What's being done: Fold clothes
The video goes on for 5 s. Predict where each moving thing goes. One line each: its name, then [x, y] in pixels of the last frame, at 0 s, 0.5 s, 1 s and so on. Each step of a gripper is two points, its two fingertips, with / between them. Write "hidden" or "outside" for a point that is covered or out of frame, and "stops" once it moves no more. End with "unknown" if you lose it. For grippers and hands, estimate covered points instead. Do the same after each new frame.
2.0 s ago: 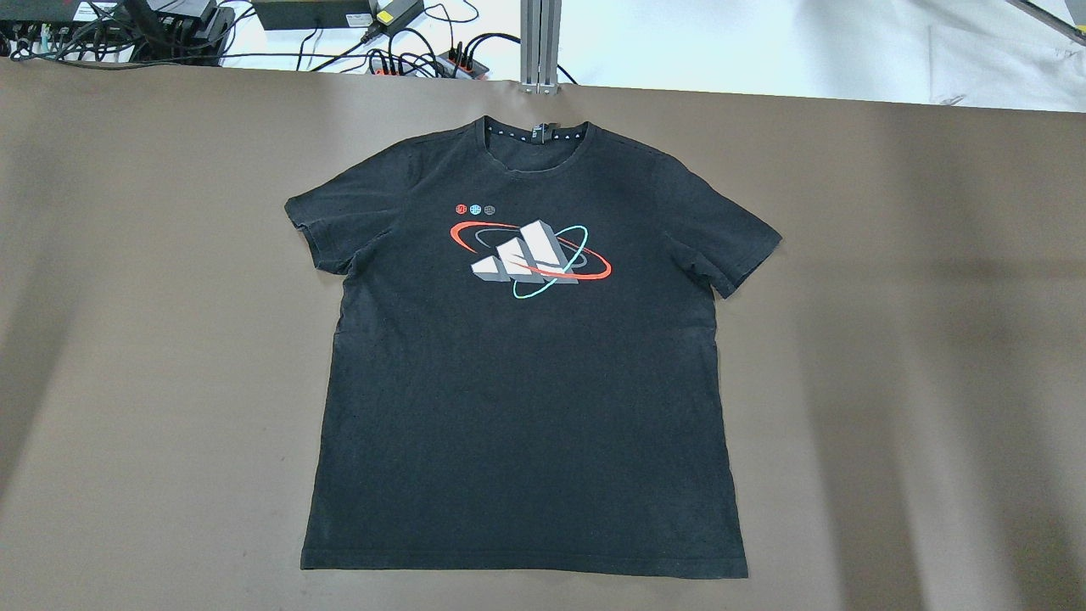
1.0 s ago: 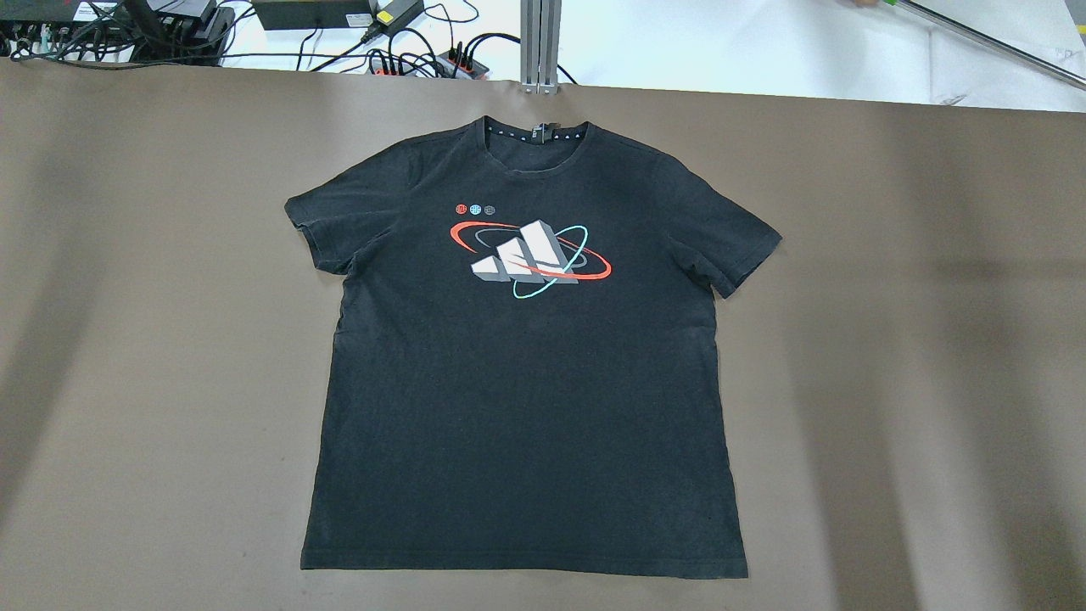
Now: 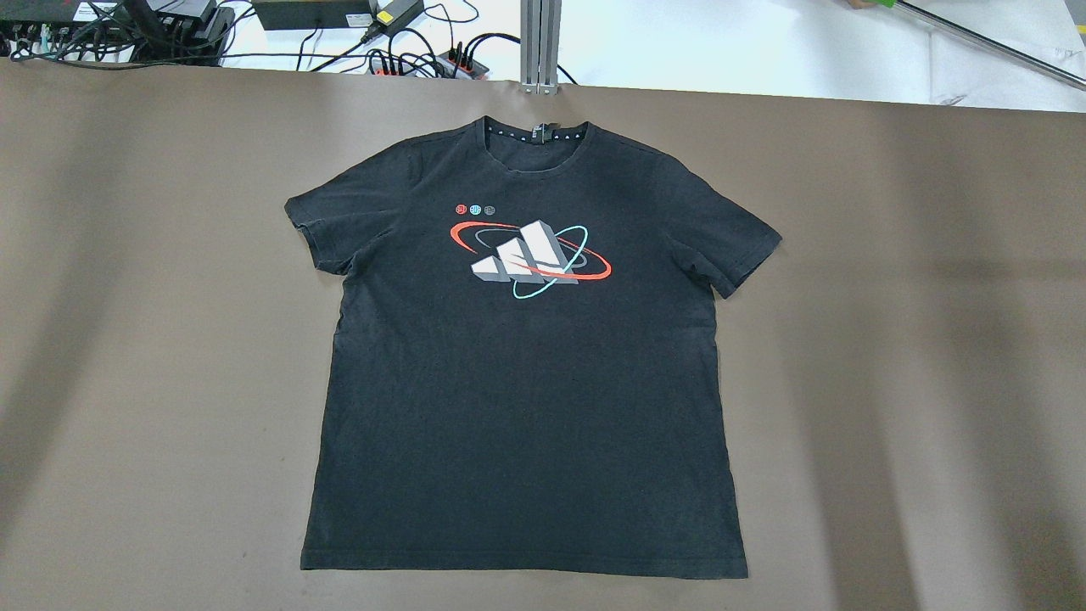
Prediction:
robot's left gripper: outside outside [62, 91]/[120, 117] [186, 144]/[236, 158] [257, 178]/[304, 187] [273, 193]/[316, 200] [279, 202]/[313, 208] [294, 207]/[303, 208] [297, 198]/[298, 199] [337, 167]/[339, 167] [399, 159]/[400, 159]
robot's right gripper: outside outside [951, 207]/[1016, 190] [827, 213]/[884, 206] [805, 221]/[861, 214] stops

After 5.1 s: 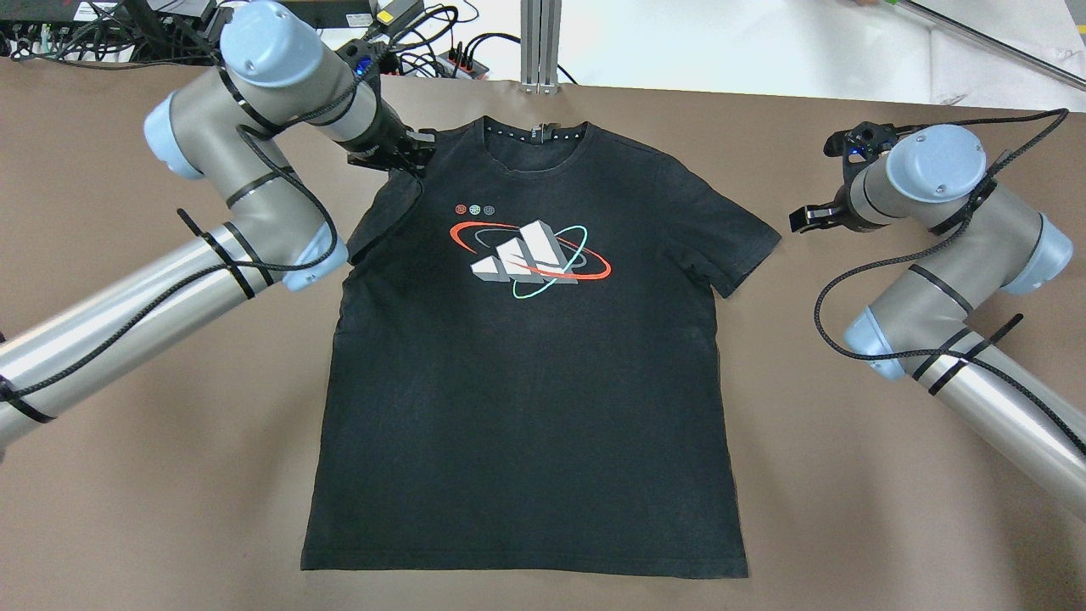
robot's left gripper: [423, 174]/[424, 174] [479, 214]/[481, 214] [487, 209]/[498, 208] [471, 200]/[526, 193] [470, 203]/[525, 197] [468, 206]/[522, 199] [464, 208]/[519, 201] stops
robot's right gripper: [803, 227]/[858, 219] [801, 228]/[857, 220] [800, 229]/[856, 221] [783, 228]/[837, 224] [748, 241]/[798, 239] [750, 249]/[789, 245] [755, 244]/[779, 241] [752, 239]/[793, 234] [757, 241]/[802, 234] [770, 242]/[789, 238] [781, 229]/[782, 229]

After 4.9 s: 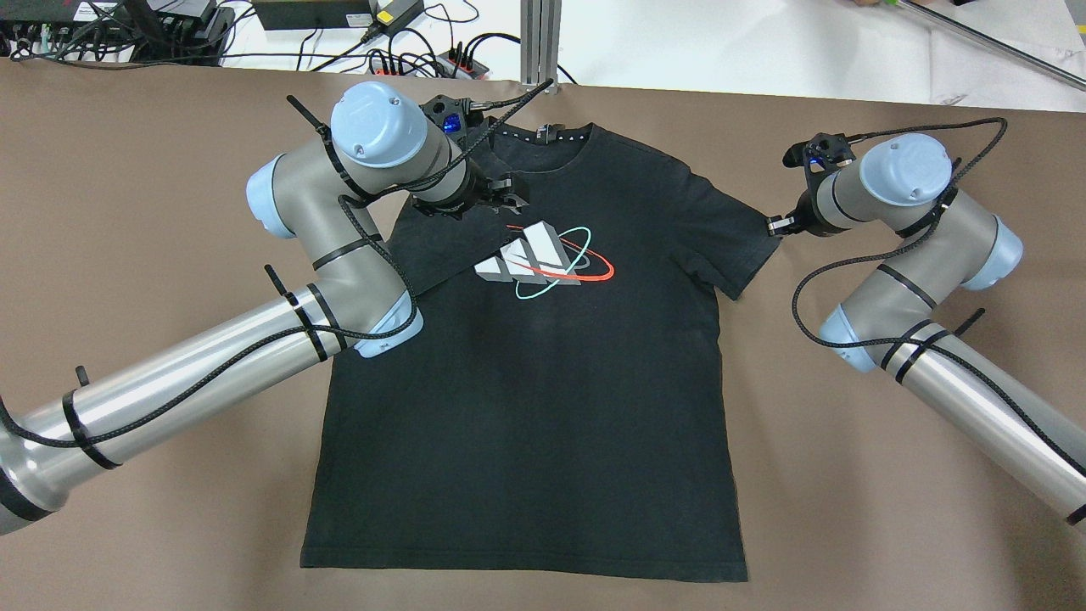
robot's left gripper: [463, 214]/[517, 208] [461, 215]/[515, 209] [448, 206]/[502, 202] [415, 191]/[467, 191] [403, 183]/[455, 184] [411, 178]/[464, 177] [408, 211]/[463, 202] [367, 340]/[420, 322] [332, 487]/[384, 467] [289, 539]/[342, 521] [286, 554]/[339, 537]
robot's right gripper: [780, 231]/[783, 230] [778, 223]/[778, 223] [733, 185]/[733, 185] [619, 180]/[620, 180] [572, 204]/[574, 204] [561, 208]/[585, 213] [595, 255]/[651, 268] [614, 371]/[669, 398] [622, 490]/[675, 521] [678, 531]/[726, 560] [683, 531]/[732, 561]

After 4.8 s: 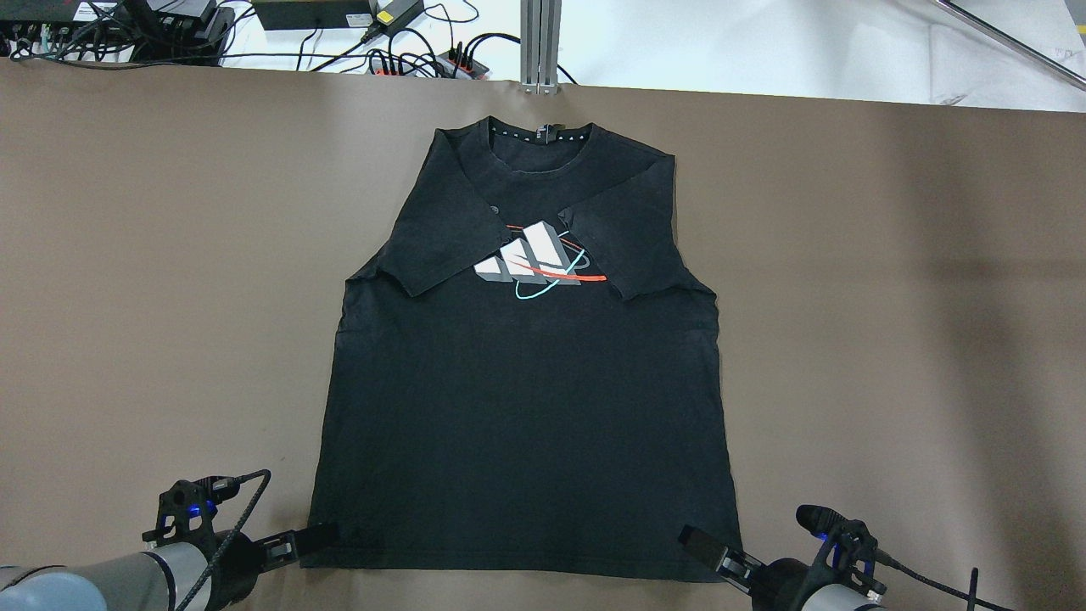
black printed T-shirt: [529, 367] [529, 367] [529, 367] [529, 367] [529, 367] [529, 367] [529, 366] [529, 357] [532, 343] [513, 408] [505, 427]
robot's left gripper: [285, 546]/[337, 529] [288, 564]/[341, 548] [308, 559]/[340, 548] [324, 550]/[325, 550] [325, 550]/[326, 550] [325, 550]/[327, 550] [328, 548]/[329, 547] [324, 498]/[325, 497] [331, 407]/[333, 406] [228, 603]/[231, 603] [259, 524]/[262, 523]
robot's right gripper: [683, 531]/[732, 561] [684, 532]/[732, 561] [684, 532]/[732, 561] [693, 534]/[742, 562] [716, 544]/[760, 568] [723, 552]/[748, 565] [725, 558]/[726, 559] [712, 525]/[713, 525] [720, 449]/[721, 449] outside outside

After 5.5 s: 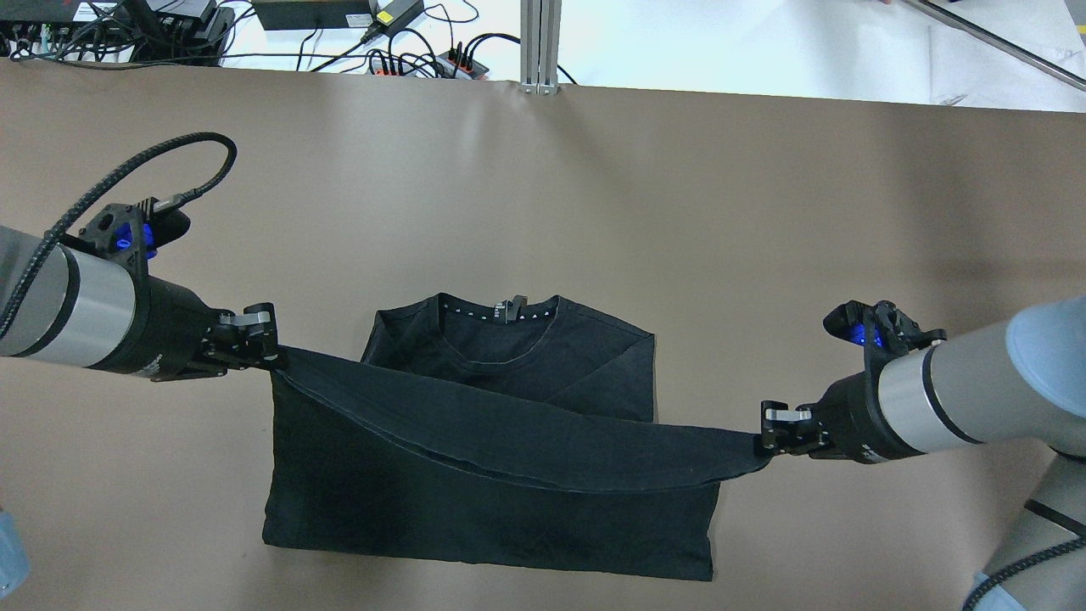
black printed T-shirt: [497, 446] [496, 437] [496, 433] [495, 433] [495, 433] [495, 433] [495, 433] [495, 433] [497, 432] [501, 411] [514, 369]
robot's left gripper: [284, 362]/[286, 361] [296, 308]/[298, 307] [318, 291]/[321, 290] [286, 282]/[328, 277] [239, 344]/[295, 344] [248, 432]/[300, 438] [252, 487]/[303, 495] [268, 513]/[317, 520] [288, 515]/[317, 517] [288, 448]/[291, 448] [348, 297]/[351, 297]
robot's right gripper: [756, 449]/[758, 449] [732, 381]/[734, 381] [716, 346]/[719, 347] [692, 319]/[733, 326] [687, 314]/[746, 323] stops

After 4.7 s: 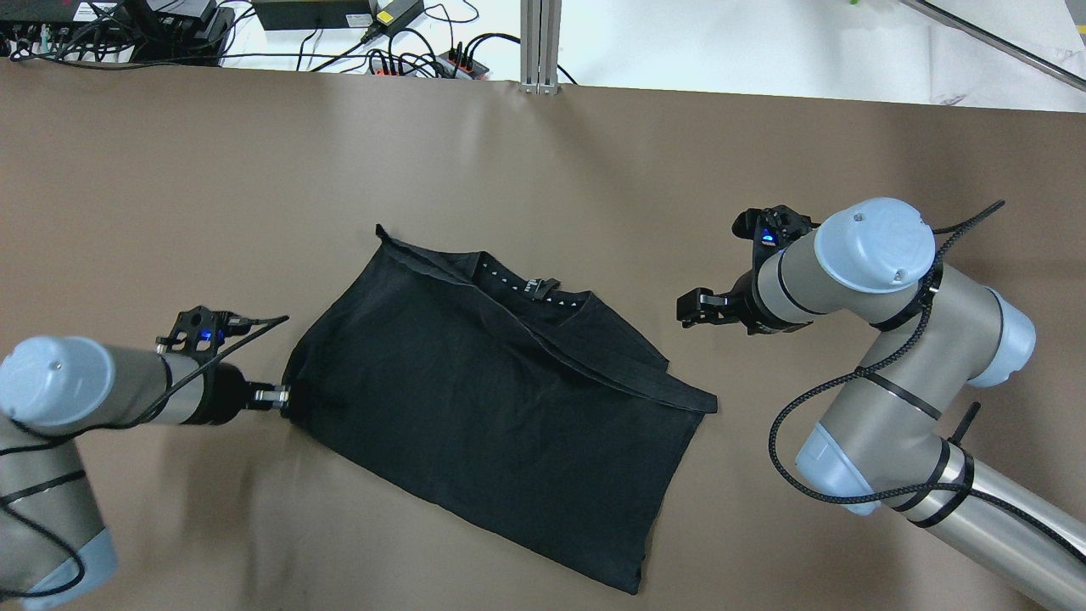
black printed T-shirt: [502, 401] [519, 354] [535, 312] stops
robot's left gripper: [296, 401]/[299, 401] [377, 245]/[380, 245] [460, 152]/[463, 151] [441, 115]/[472, 115] [373, 115]/[426, 110] [350, 134]/[403, 129] [351, 140]/[403, 136] [353, 143]/[405, 139] [353, 144]/[405, 141] [349, 148]/[401, 144] [347, 150]/[398, 146]
robot's right gripper: [686, 321]/[745, 328] [687, 322]/[746, 329] [686, 322]/[745, 329] [679, 315]/[738, 321] [625, 279]/[683, 288] [571, 250]/[627, 264] [577, 265]/[630, 275] [587, 273]/[636, 278] [632, 290]/[682, 287] [679, 295]/[729, 287] [620, 278]/[678, 282]

